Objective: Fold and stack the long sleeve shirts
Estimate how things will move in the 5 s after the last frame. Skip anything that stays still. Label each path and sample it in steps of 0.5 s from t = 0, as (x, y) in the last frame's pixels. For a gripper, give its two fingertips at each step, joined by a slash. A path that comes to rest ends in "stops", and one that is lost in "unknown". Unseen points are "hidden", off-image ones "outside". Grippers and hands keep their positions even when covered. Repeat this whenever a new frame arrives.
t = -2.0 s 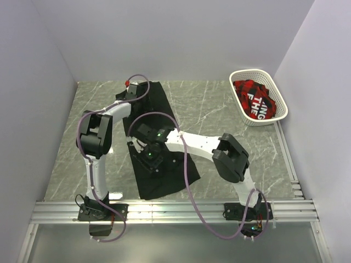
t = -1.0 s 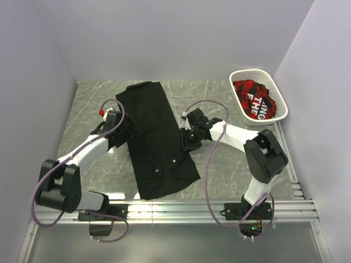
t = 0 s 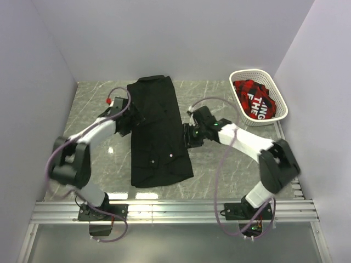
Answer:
black long sleeve shirt: (157, 133) (157, 133) (157, 133) (157, 134) (157, 135) (156, 131) (156, 121) (155, 118) (154, 115) stops
robot's left gripper: (130, 131)/(144, 121) (125, 170)/(139, 159) (133, 180)/(144, 169) (142, 181)/(143, 179) (140, 182)/(140, 182) (140, 167)/(140, 167) (137, 136)/(137, 136) (135, 132)/(135, 132) (134, 128)/(136, 125) (122, 115)/(131, 101) (107, 123)/(120, 111)
robot's right gripper: (180, 147)/(186, 147) (191, 153)/(199, 155) (189, 168)/(197, 171) (186, 173)/(188, 174) (190, 172)/(190, 172) (189, 156)/(189, 156) (182, 128)/(182, 128) (175, 123)/(175, 123) (173, 118)/(176, 119) (177, 103)/(184, 106) (174, 129)/(179, 133)

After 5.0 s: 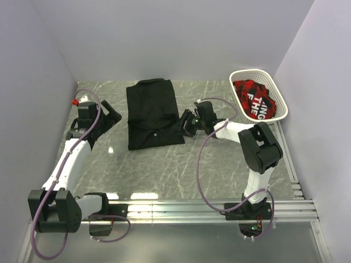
robot's left gripper: (106, 127)/(120, 116) (105, 131)/(119, 120) (105, 131)/(119, 121) (106, 132)/(120, 121) (113, 134)/(126, 124) (131, 142)/(139, 133) (133, 147)/(141, 137) (135, 149)/(140, 141) (139, 146)/(140, 145) (143, 126)/(143, 126) (142, 116)/(143, 114)
robot's right gripper: (172, 129)/(177, 133) (169, 131)/(174, 136) (165, 128)/(170, 133) (155, 109)/(159, 114) (163, 95)/(168, 100) (177, 113)/(183, 116) (184, 132)/(190, 134) (184, 134)/(189, 136) stops

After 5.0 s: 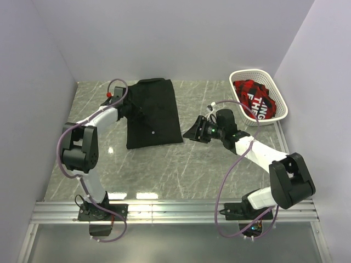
black long sleeve shirt: (153, 114) (153, 114) (153, 115) (156, 119) (158, 125) (160, 130) stops
robot's left gripper: (142, 116)/(143, 114) (128, 113)/(138, 101) (121, 130)/(130, 120) (133, 145)/(137, 140) (135, 162)/(139, 157) (127, 142)/(137, 135) (132, 138)/(139, 133) (135, 137)/(140, 133) (137, 134)/(137, 134) (132, 132)/(132, 132) (126, 125)/(138, 118)
robot's right gripper: (184, 135)/(189, 137) (181, 119)/(188, 121) (174, 116)/(179, 118) (174, 137)/(179, 140) (185, 156)/(187, 157) (183, 131)/(188, 132) (179, 127)/(184, 128) (177, 129)/(181, 130) (179, 129)/(179, 129) (180, 127)/(180, 127) (177, 117)/(184, 118)

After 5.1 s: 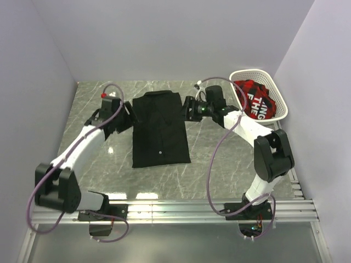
robot's left gripper: (129, 127)/(140, 121) (138, 155)/(143, 152) (143, 158)/(146, 155) (143, 158)/(146, 156) (143, 158)/(146, 156) (138, 152)/(146, 147) (158, 155)/(158, 155) (159, 160)/(159, 160) (155, 157)/(156, 156) (150, 161)/(150, 161) (140, 165)/(142, 163)
robot's right gripper: (174, 119)/(181, 120) (144, 148)/(150, 149) (151, 147)/(157, 152) (147, 131)/(152, 135) (157, 125)/(162, 130) (170, 116)/(177, 119) (164, 153)/(170, 154) (174, 154)/(178, 157) (188, 150)/(193, 155) (181, 153)/(187, 156) (183, 153)/(189, 156)

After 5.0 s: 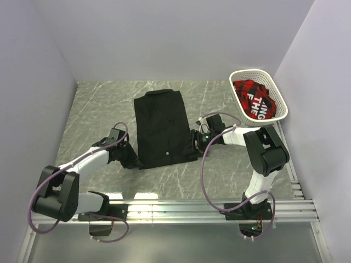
black long sleeve shirt: (163, 129) (165, 129) (165, 129) (156, 135) (149, 140) (149, 140) (148, 140) (146, 138) stops
robot's left gripper: (141, 165)/(143, 164) (133, 121)/(146, 115) (144, 113)/(151, 111) (138, 124)/(142, 121) (127, 153)/(136, 143) (148, 144)/(163, 142) (157, 146)/(171, 146) (157, 139)/(171, 138) (169, 141)/(186, 146) (184, 146)/(196, 153) (184, 153)/(190, 156)
robot's right gripper: (183, 153)/(189, 156) (183, 149)/(191, 150) (183, 151)/(189, 152) (186, 140)/(192, 142) (184, 122)/(190, 123) (192, 137)/(201, 138) (185, 143)/(191, 145) (184, 130)/(188, 132) (207, 113)/(219, 119) (215, 129)/(228, 138) (216, 130)/(227, 138)

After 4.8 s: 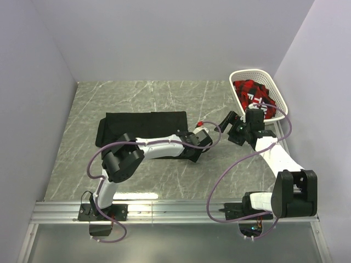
black long sleeve shirt: (144, 136) (144, 136) (148, 137) (150, 137) (158, 134) (175, 127) (184, 124) (183, 125) (180, 126) (176, 127) (174, 128)
robot's left gripper: (182, 151)/(192, 156) (186, 155)/(186, 155) (189, 151)/(189, 151) (190, 149)/(194, 150) (167, 136)/(182, 134) (132, 144)/(143, 138) (142, 146)/(148, 140) (149, 142)/(151, 139) (153, 143)/(154, 142) (156, 143)/(156, 143) (157, 145)/(157, 145)
robot's right gripper: (216, 129)/(228, 138) (211, 129)/(221, 138) (189, 130)/(196, 139) (183, 134)/(185, 137) (187, 132)/(187, 132) (203, 114)/(203, 114) (211, 108)/(211, 108) (208, 105)/(208, 105) (198, 108)/(198, 108) (185, 121)/(185, 121) (177, 125)/(177, 125)

